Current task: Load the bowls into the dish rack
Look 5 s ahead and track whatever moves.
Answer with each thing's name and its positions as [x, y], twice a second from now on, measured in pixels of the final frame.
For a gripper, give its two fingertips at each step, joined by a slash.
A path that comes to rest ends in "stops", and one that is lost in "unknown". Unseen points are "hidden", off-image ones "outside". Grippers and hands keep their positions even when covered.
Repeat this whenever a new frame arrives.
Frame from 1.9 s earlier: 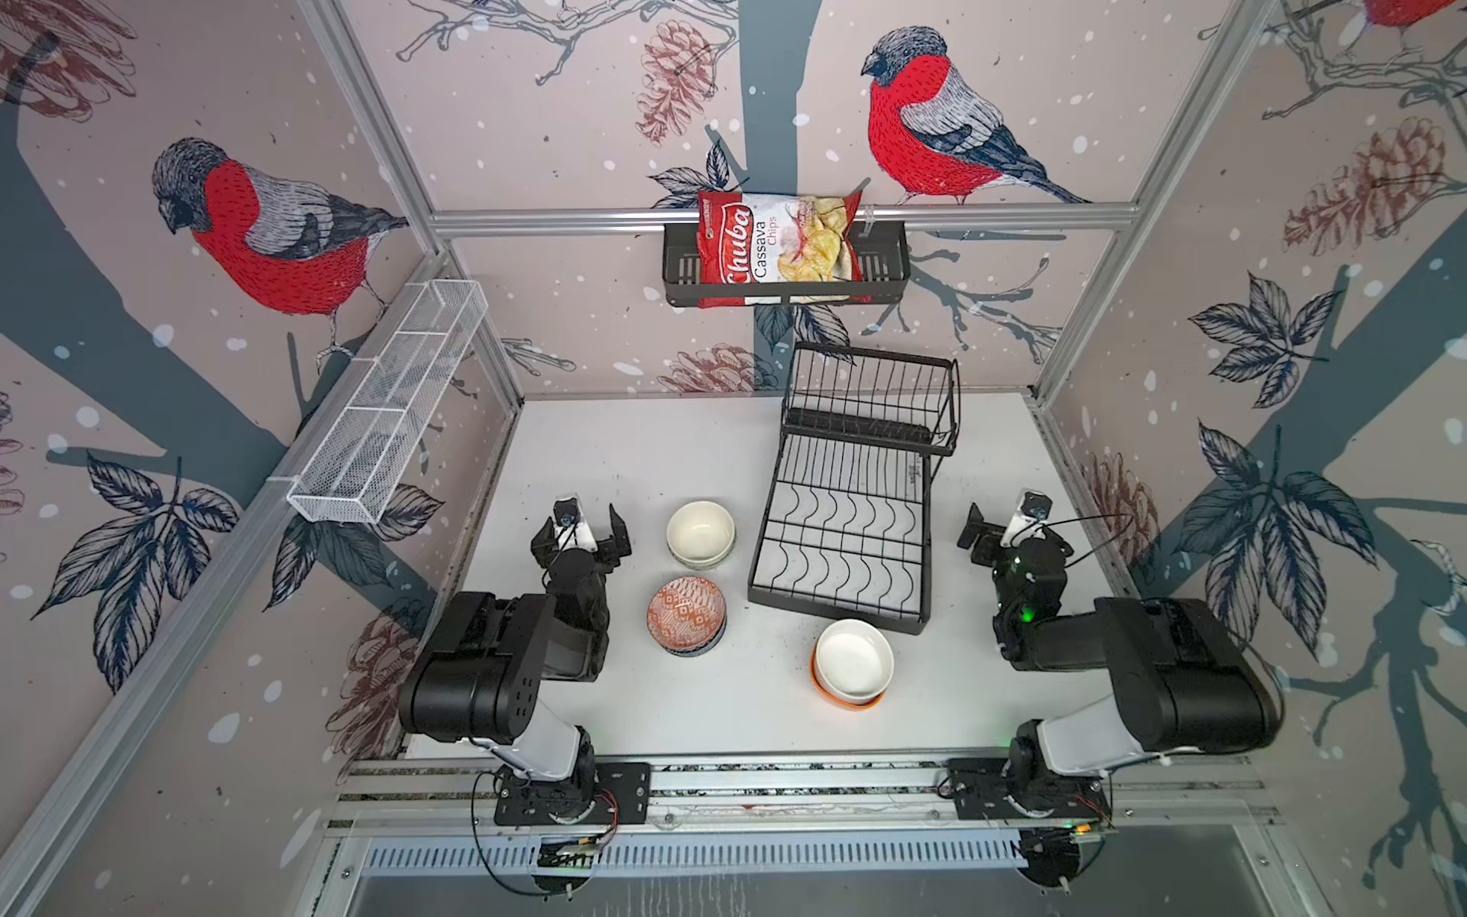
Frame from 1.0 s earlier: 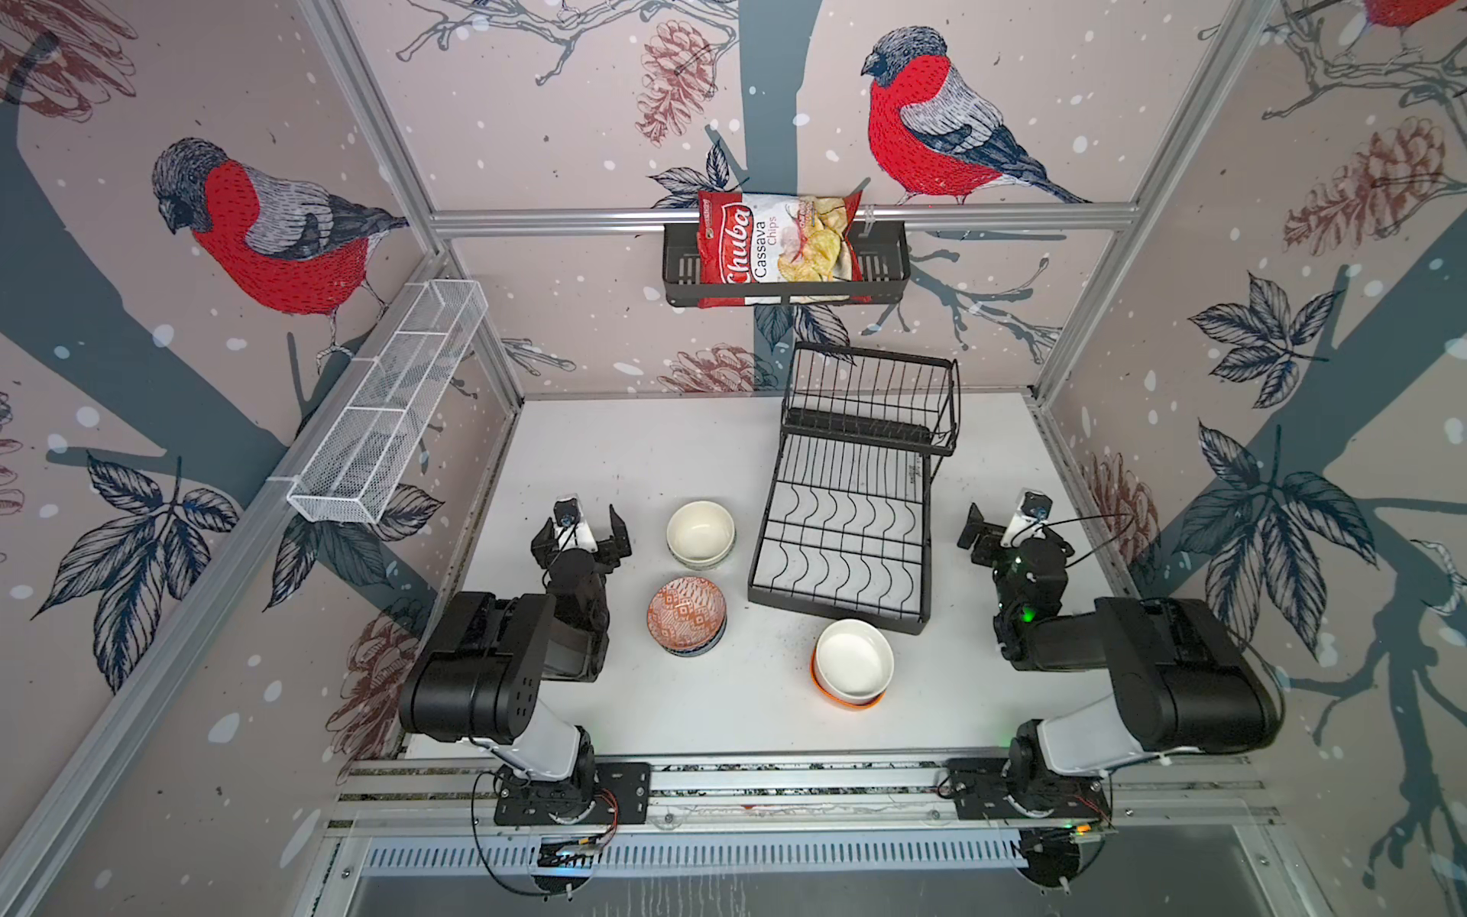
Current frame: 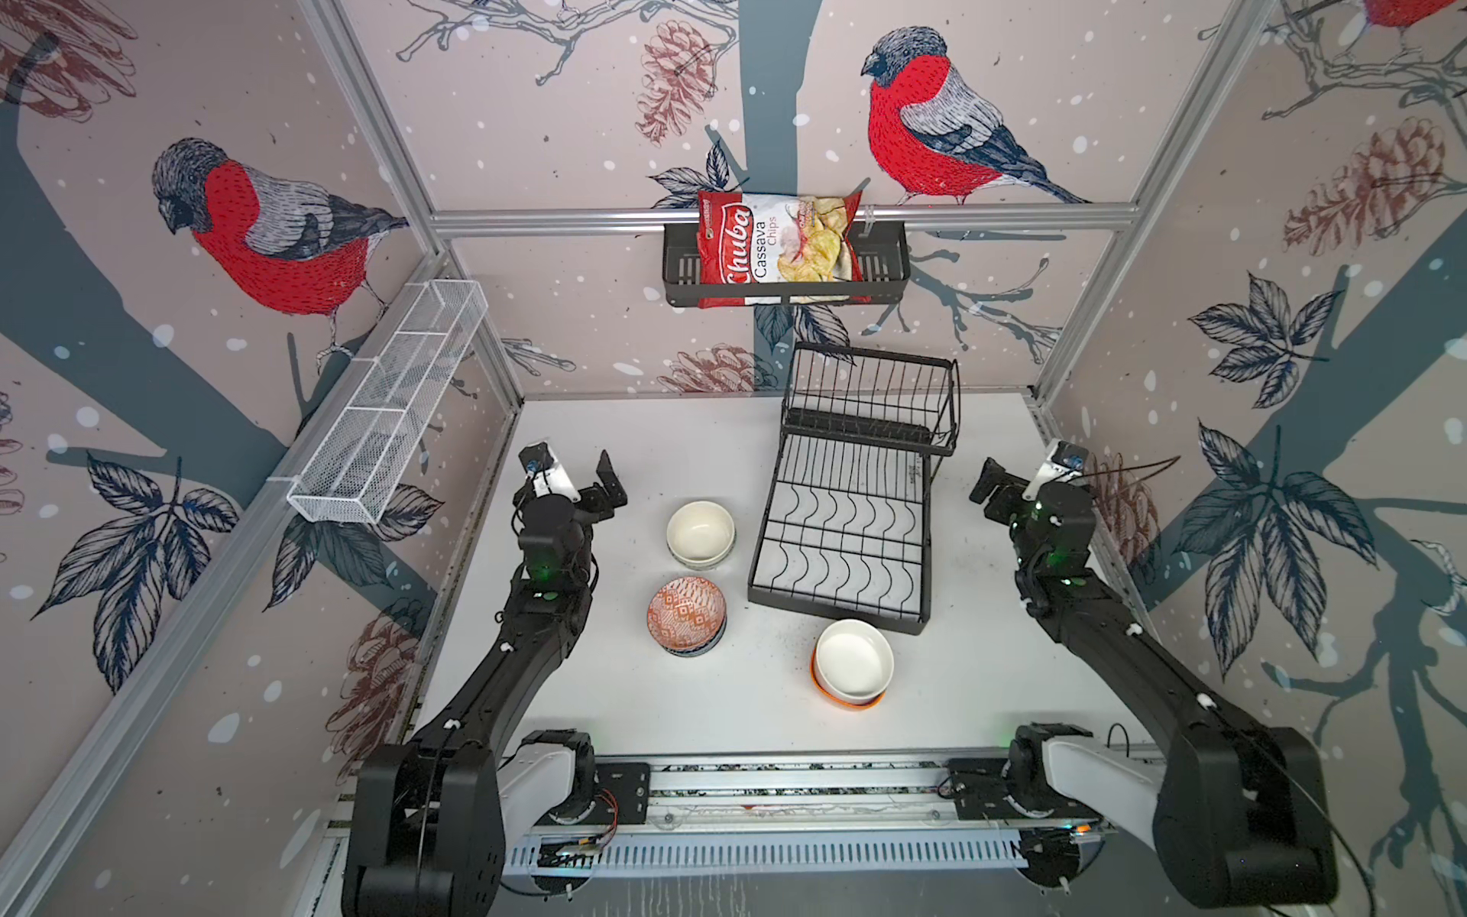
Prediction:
white bowl: [853, 660] [853, 660] [853, 660] [853, 660] [853, 660] [853, 660] [853, 657] [853, 650] [853, 627] [838, 575] [821, 518]
robot's left gripper: [546, 471]/[604, 454] [633, 491]/[686, 480] [721, 542]/[778, 550] [762, 575]/[816, 596] [801, 600]/[850, 629] [813, 622]/[839, 638] [820, 630]/[829, 636] [822, 625]/[824, 627] [820, 604]/[823, 606] [802, 547]/[805, 548] [792, 512]/[795, 512]
robot's right gripper: [988, 462]/[1045, 483] [963, 493]/[1016, 517] [928, 513]/[983, 532] [934, 520]/[988, 546] [943, 528]/[997, 555] [940, 534]/[994, 560] [939, 538]/[994, 564] [939, 540]/[994, 566] [932, 536]/[986, 557] [918, 514]/[968, 526] [891, 511]/[930, 511]

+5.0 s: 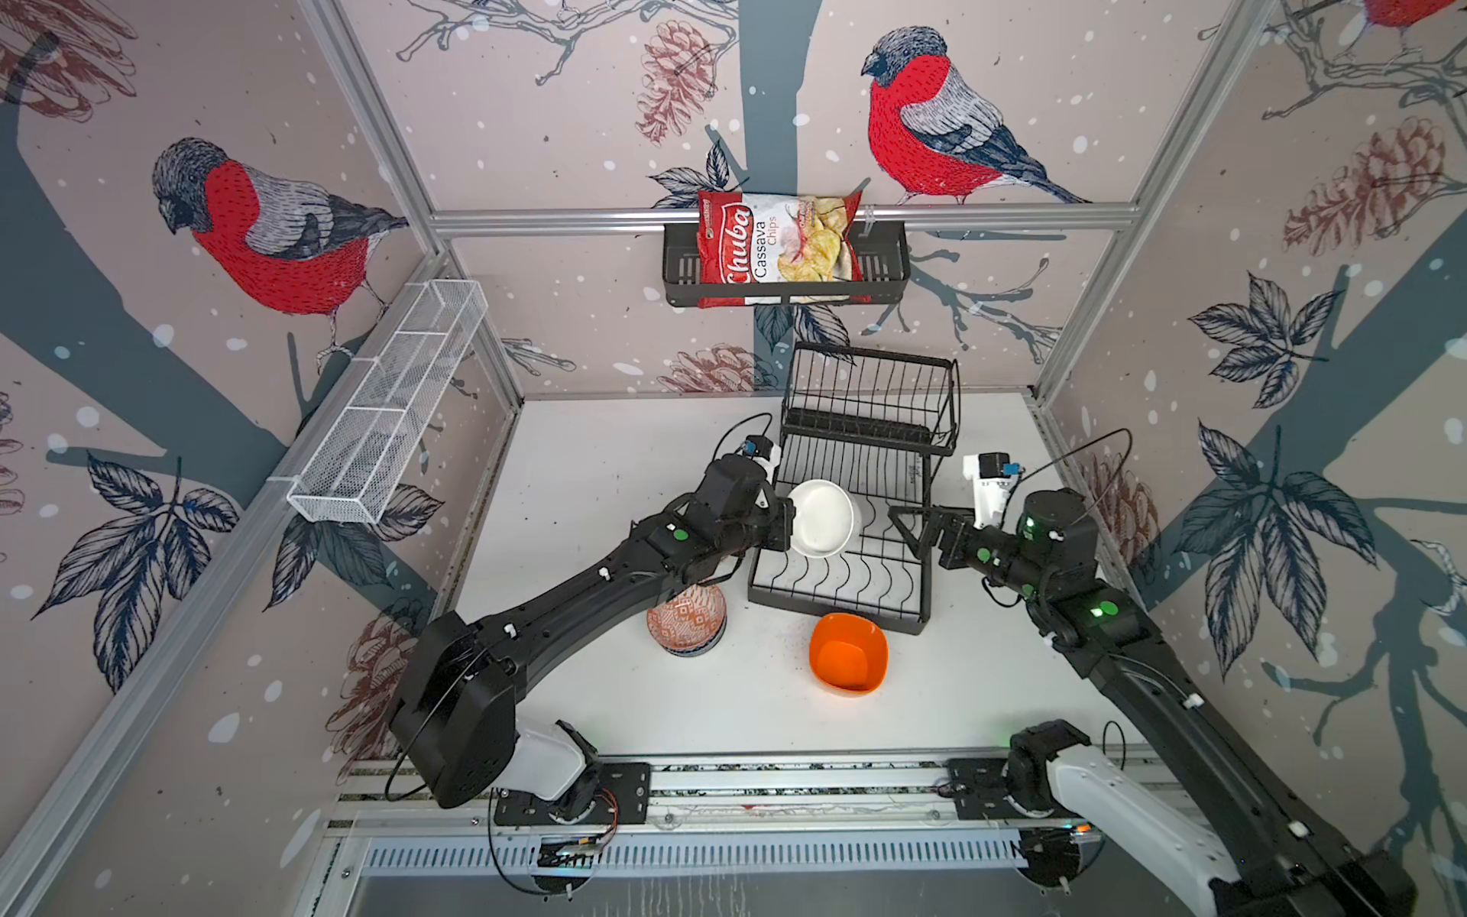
white bowl: [821, 518] [834, 511] [841, 511] [841, 511] [841, 511] [841, 512] [846, 518] [864, 523] [873, 523] [874, 510] [875, 496]
robot's left gripper: [792, 512]/[795, 512] [812, 507]/[814, 507] [819, 507]/[822, 507] [821, 507]/[824, 507] [821, 508]/[823, 508] [821, 508]/[823, 508] [812, 506]/[832, 508] [787, 505]/[819, 507] [766, 513]/[801, 517] [745, 516]/[782, 518] [733, 520]/[770, 523]
robot's right gripper: [891, 511]/[930, 511] [869, 518]/[899, 518] [855, 517]/[883, 517] [853, 513]/[877, 514] [853, 513]/[871, 514] [852, 512]/[871, 513] [851, 517]/[872, 517] [863, 517]/[889, 518] [865, 517]/[894, 514] [855, 503]/[885, 496] [852, 496]/[881, 486]

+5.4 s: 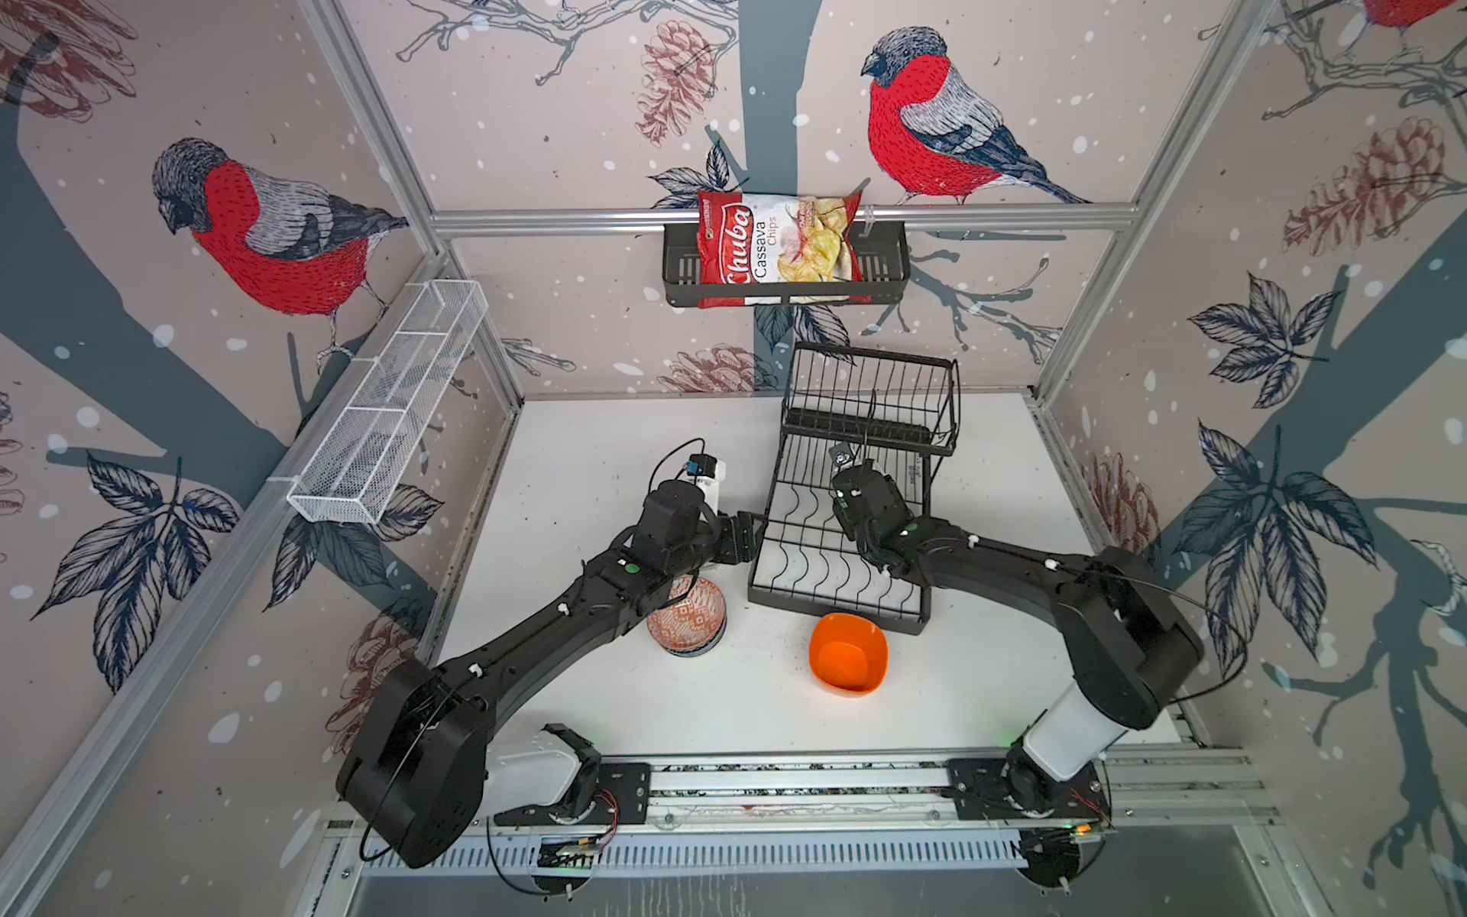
robot's right gripper: [851, 494]/[879, 482] [853, 487]/[878, 473] [860, 480]/[884, 465] [865, 473]/[887, 459] [865, 471]/[887, 456] [857, 479]/[880, 461] [849, 483]/[878, 459] [842, 484]/[878, 455] [834, 474]/[873, 449] [844, 474]/[880, 453] [861, 477]/[895, 458]

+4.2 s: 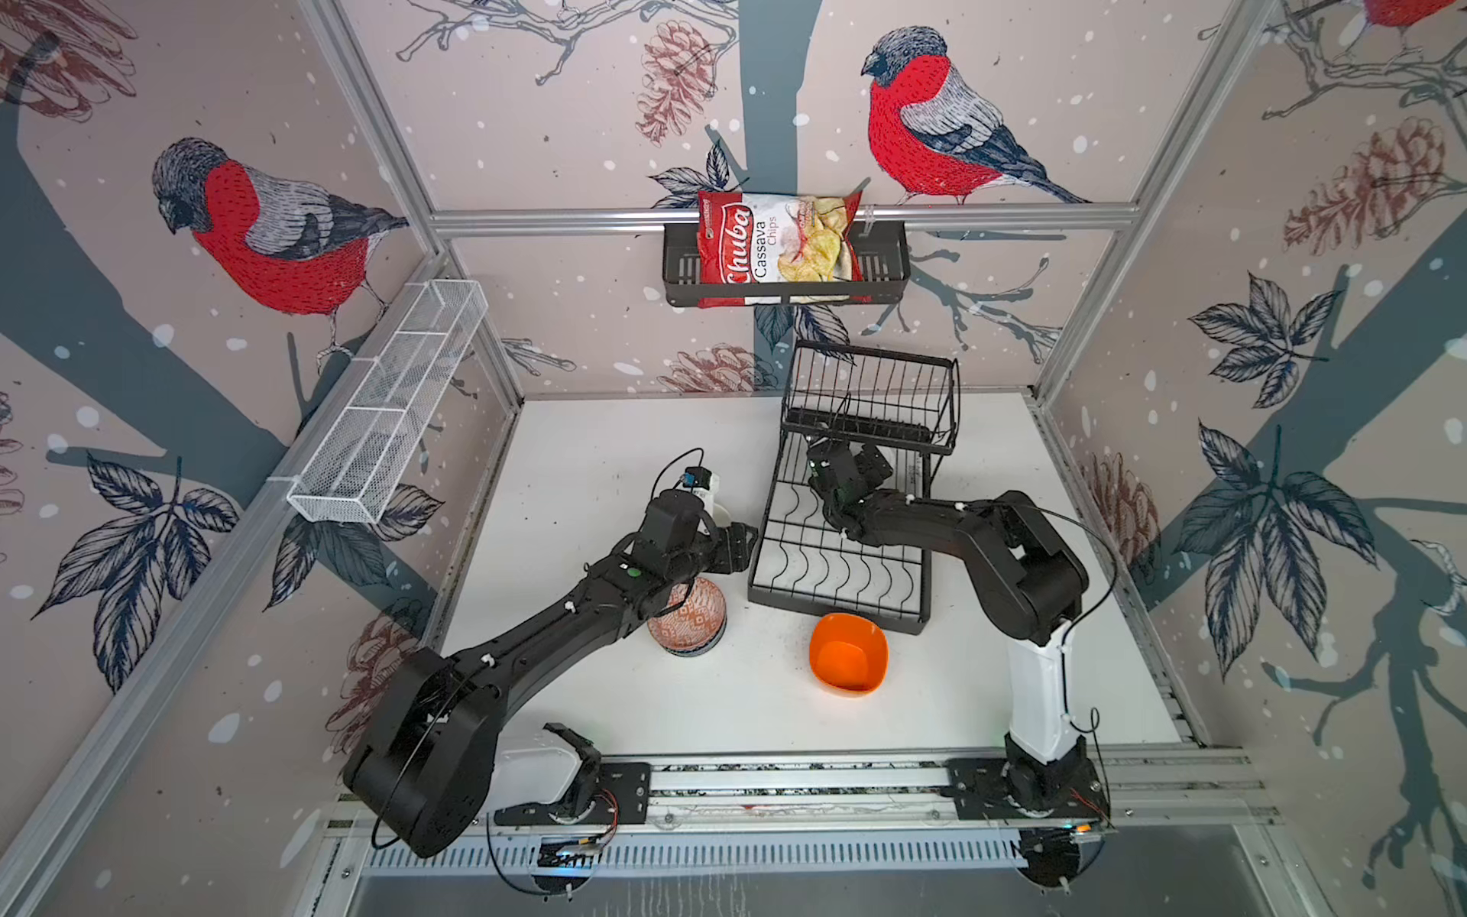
robot's left gripper: [719, 531]/[757, 533] [720, 532]/[757, 534] [720, 533]/[757, 535] [720, 532]/[757, 534] [723, 535]/[760, 537] [736, 550]/[775, 555] [765, 591]/[807, 601] [790, 619]/[831, 635] [791, 629]/[820, 641] [799, 638]/[810, 643] [801, 641]/[803, 642]
robot's right gripper: [834, 470]/[873, 448] [852, 474]/[887, 455] [864, 477]/[899, 459] [839, 481]/[878, 462] [813, 498]/[858, 481] [822, 525]/[869, 514] [849, 515]/[899, 511] [870, 522]/[921, 521] stops

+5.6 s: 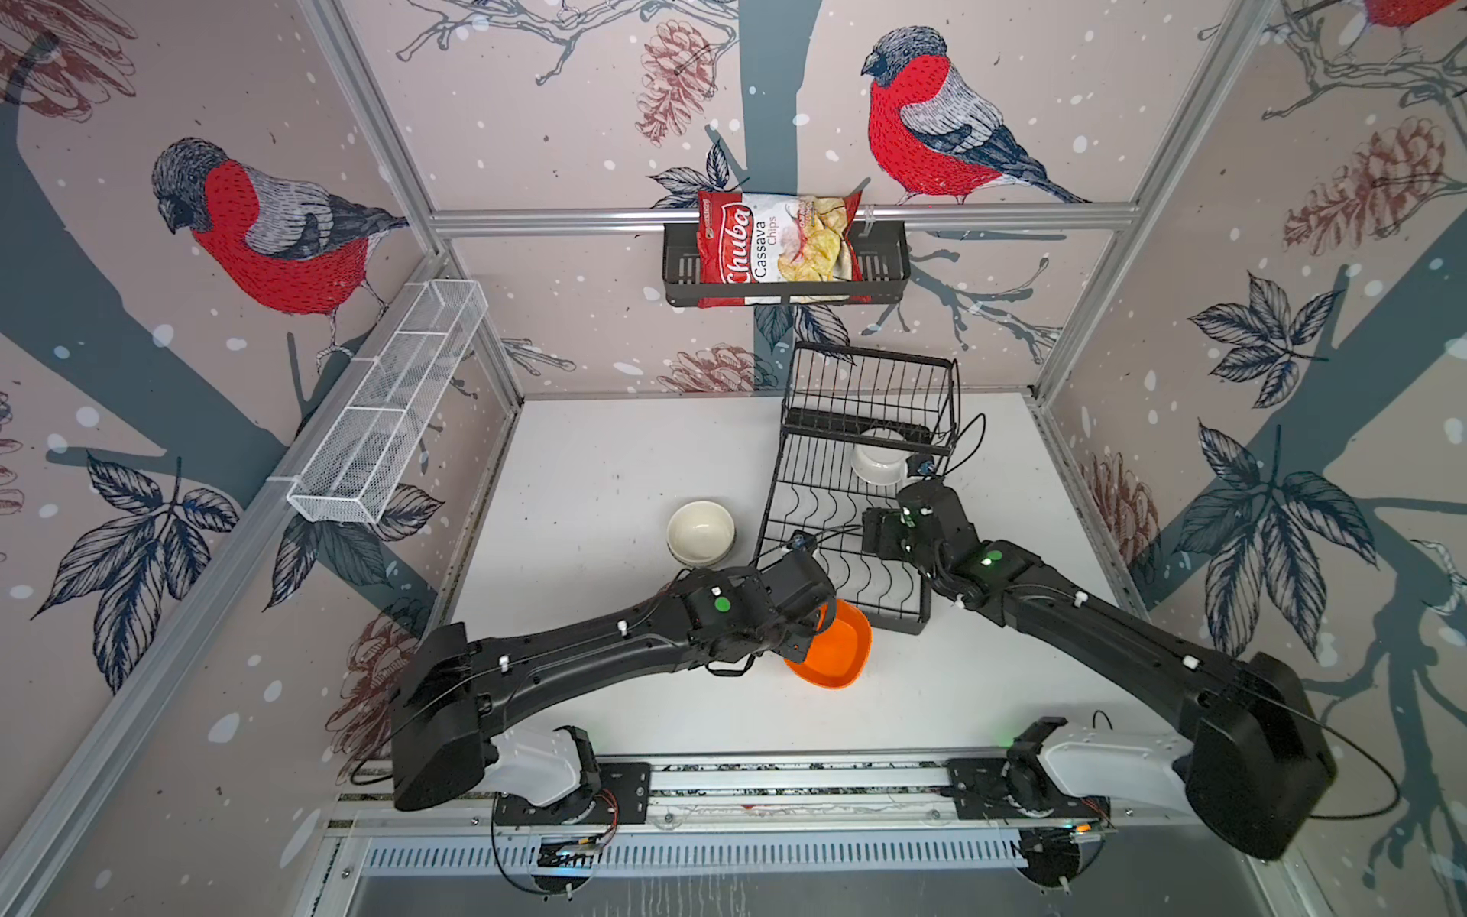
orange bowl: [828, 644] [812, 589] [796, 550] [795, 526] [803, 513] stops
robot's left gripper: [795, 618]/[797, 619] [780, 574]/[782, 575] [764, 531]/[766, 531] [766, 514]/[768, 514] [781, 500]/[783, 500] [790, 495]/[791, 495] stops
robot's right gripper: [865, 516]/[914, 517] [858, 511]/[906, 511] [854, 498]/[900, 497] [857, 484]/[899, 482] [845, 496]/[877, 490] [835, 510]/[861, 500] [827, 511]/[854, 502] [821, 509]/[847, 502] stops

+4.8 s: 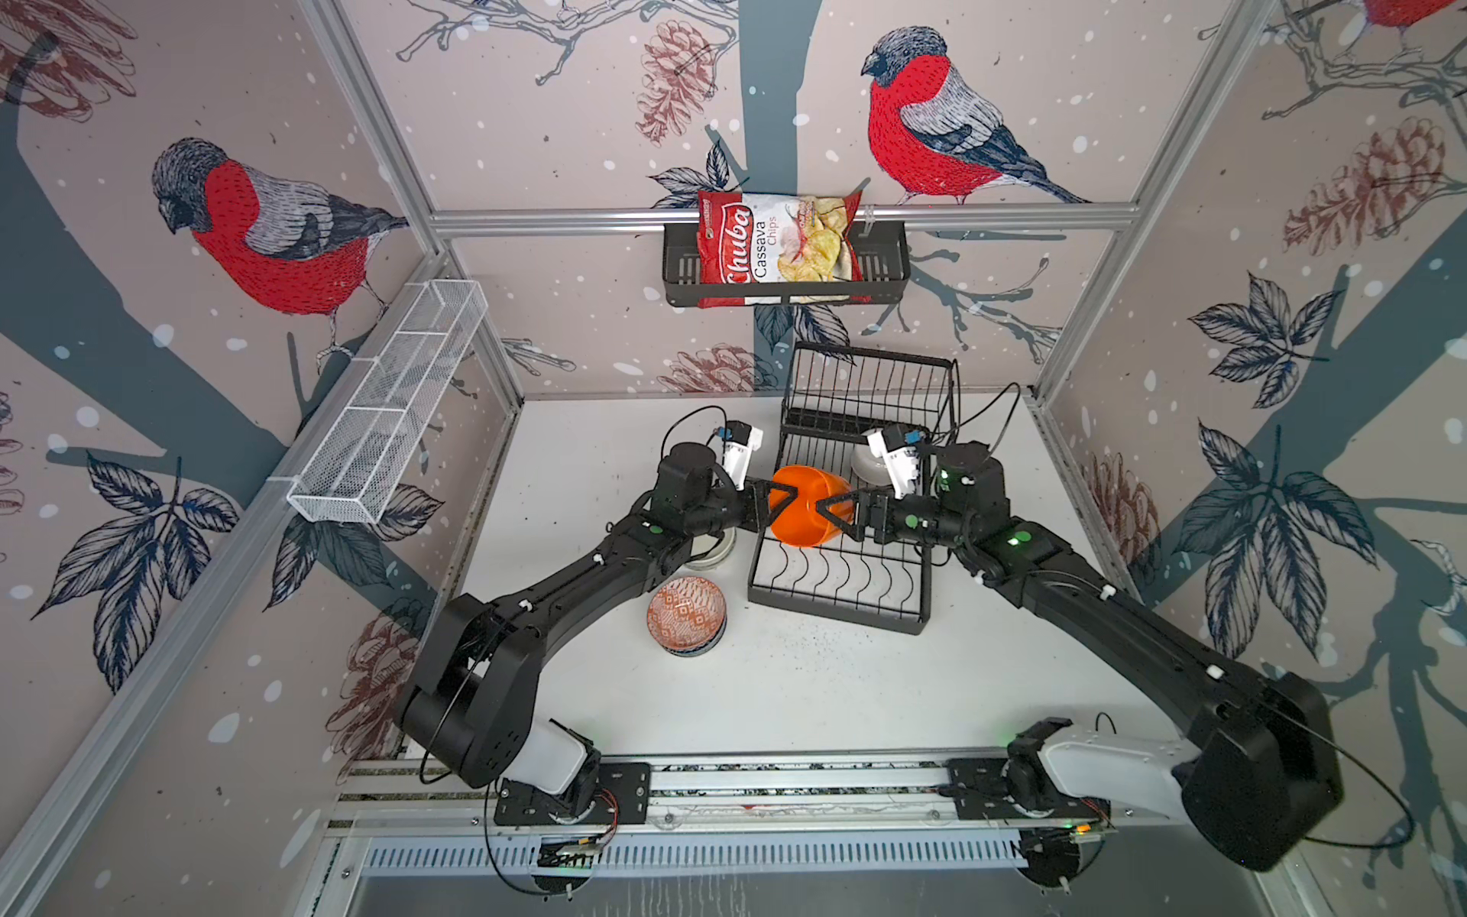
orange bowl: [807, 507] [809, 509] [811, 511] [823, 513] [831, 512] [823, 501] [824, 486] [831, 475] [831, 469] [829, 460] [828, 452]
robot's left gripper: [789, 490]/[797, 492] [788, 490]/[799, 492] [781, 488]/[805, 492] [768, 487]/[802, 494] [748, 494]/[785, 500] [724, 501]/[764, 506] [705, 504]/[747, 507] [696, 506]/[738, 508] stops
robot's right gripper: [818, 506]/[842, 501] [818, 508]/[843, 503] [816, 510]/[843, 505] [823, 513]/[855, 509] [822, 517]/[860, 506] [810, 511]/[851, 490] [803, 506]/[839, 479] [807, 496]/[837, 468] [809, 484]/[837, 455] [811, 478]/[835, 450] [812, 470]/[835, 441]

